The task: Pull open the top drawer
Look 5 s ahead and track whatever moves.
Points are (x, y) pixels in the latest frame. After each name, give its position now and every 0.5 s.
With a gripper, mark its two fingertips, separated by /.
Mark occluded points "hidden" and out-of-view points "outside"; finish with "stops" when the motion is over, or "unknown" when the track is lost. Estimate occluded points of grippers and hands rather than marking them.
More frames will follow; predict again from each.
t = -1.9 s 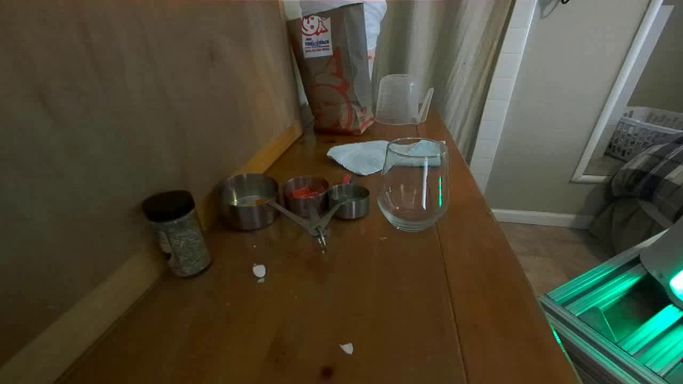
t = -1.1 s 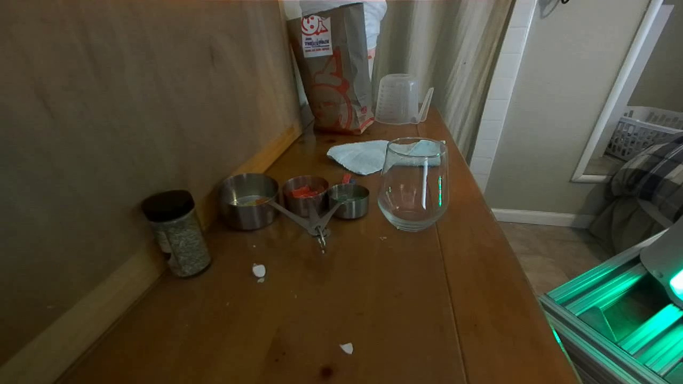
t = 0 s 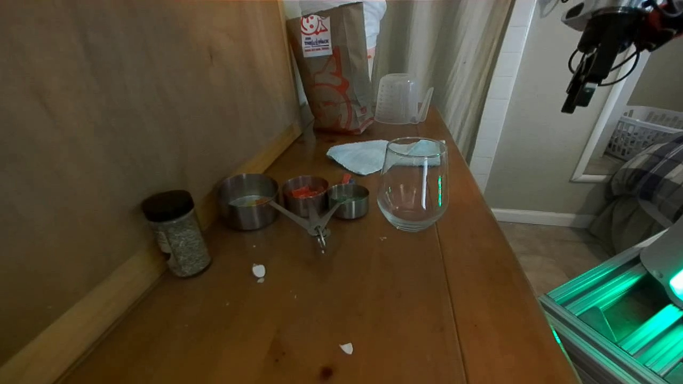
gripper: (568, 114)/(580, 108) (562, 127)/(575, 117) (555, 124)/(569, 115) (553, 161)/(581, 152) (514, 194)/(541, 188) (494, 198)/(515, 198) (492, 194)/(511, 195) (476, 188)/(490, 192) (463, 197)/(475, 202) (450, 199)/(462, 204) (441, 196)/(452, 201)

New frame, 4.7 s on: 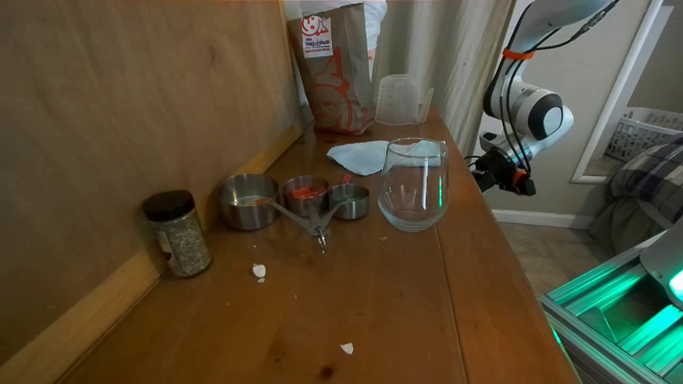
gripper: (445, 197)/(456, 202) (439, 196)/(449, 202) (436, 196)/(444, 202) (433, 197)/(439, 202) (433, 199)/(437, 202) (434, 199)/(439, 202) (447, 200)/(452, 203) (463, 201)/(468, 204) (476, 202)/(482, 206) (485, 203)/(491, 206) (487, 203)/(493, 207)

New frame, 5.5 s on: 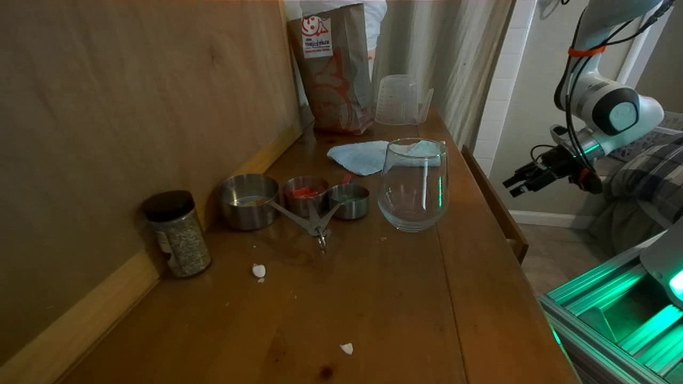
light blue cloth: (382, 156) (382, 156) (382, 156) (382, 156) (382, 156) (382, 156) (382, 156) (382, 156) (384, 156) (394, 154) (407, 149)
gripper: (505, 187)/(512, 195) (499, 169)/(507, 178) (493, 145)/(503, 159) (471, 130)/(484, 143) (437, 129)/(453, 140) (418, 135)/(434, 143) (424, 139)/(429, 141) (432, 144)/(432, 144) (436, 155)/(436, 155) (443, 153)/(443, 153) (451, 148)/(451, 148)

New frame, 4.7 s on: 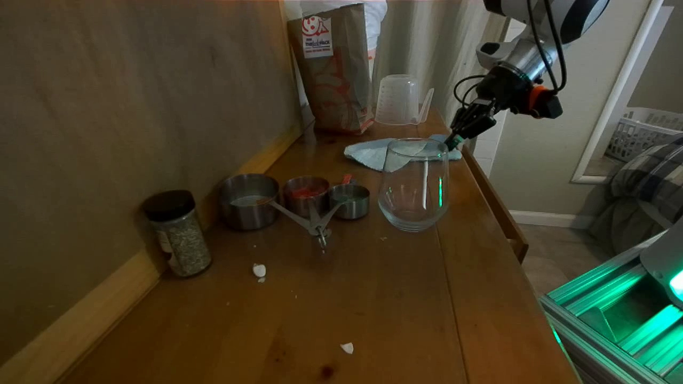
light blue cloth: (400, 153) (413, 147) (423, 146) stops
gripper: (447, 151)/(447, 151) (455, 146)/(455, 146) (468, 159)/(468, 159) (466, 168)/(466, 169) (480, 153)/(482, 156) (474, 117)/(483, 126) (459, 116)/(471, 119) (454, 127)/(456, 127) (449, 134)/(449, 134) (447, 143)/(447, 143) (448, 141)/(448, 141)

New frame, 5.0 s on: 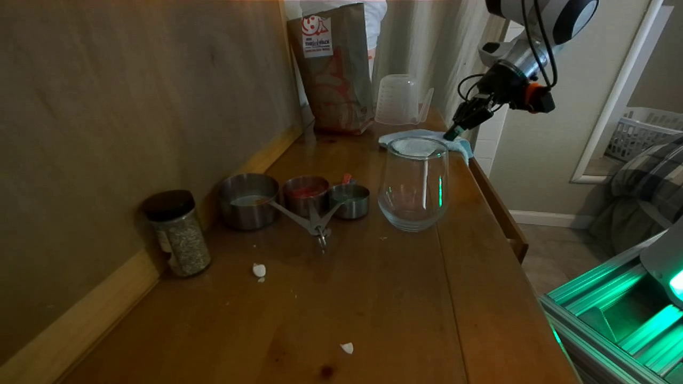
light blue cloth: (426, 144) (429, 140) (443, 140) hidden hidden hidden hidden hidden hidden hidden hidden
gripper: (448, 141)/(448, 141) (452, 139)/(453, 139) (471, 162)/(471, 162) (468, 164)/(468, 165) (469, 156)/(474, 163) (473, 154)/(482, 165) (485, 150)/(493, 162) (509, 153)/(520, 162) (522, 163)/(529, 167) (504, 176)/(504, 176) (493, 186)/(493, 186)

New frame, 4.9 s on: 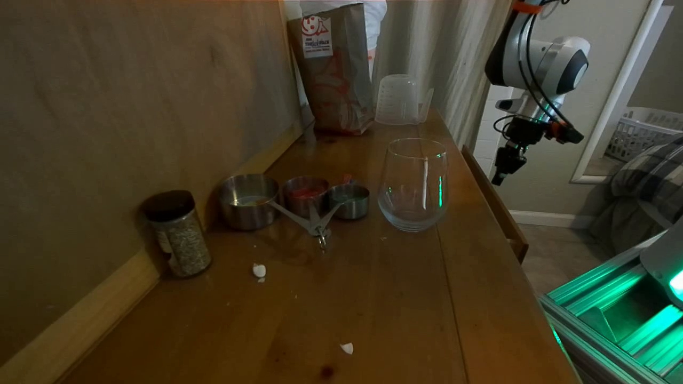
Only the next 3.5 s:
gripper: (496, 184)/(496, 184) (488, 192)/(488, 192) (476, 191)/(476, 191) (452, 188)/(452, 188) (430, 191)/(430, 191) (430, 190)/(430, 190) (447, 178)/(449, 179) (473, 162)/(483, 166)

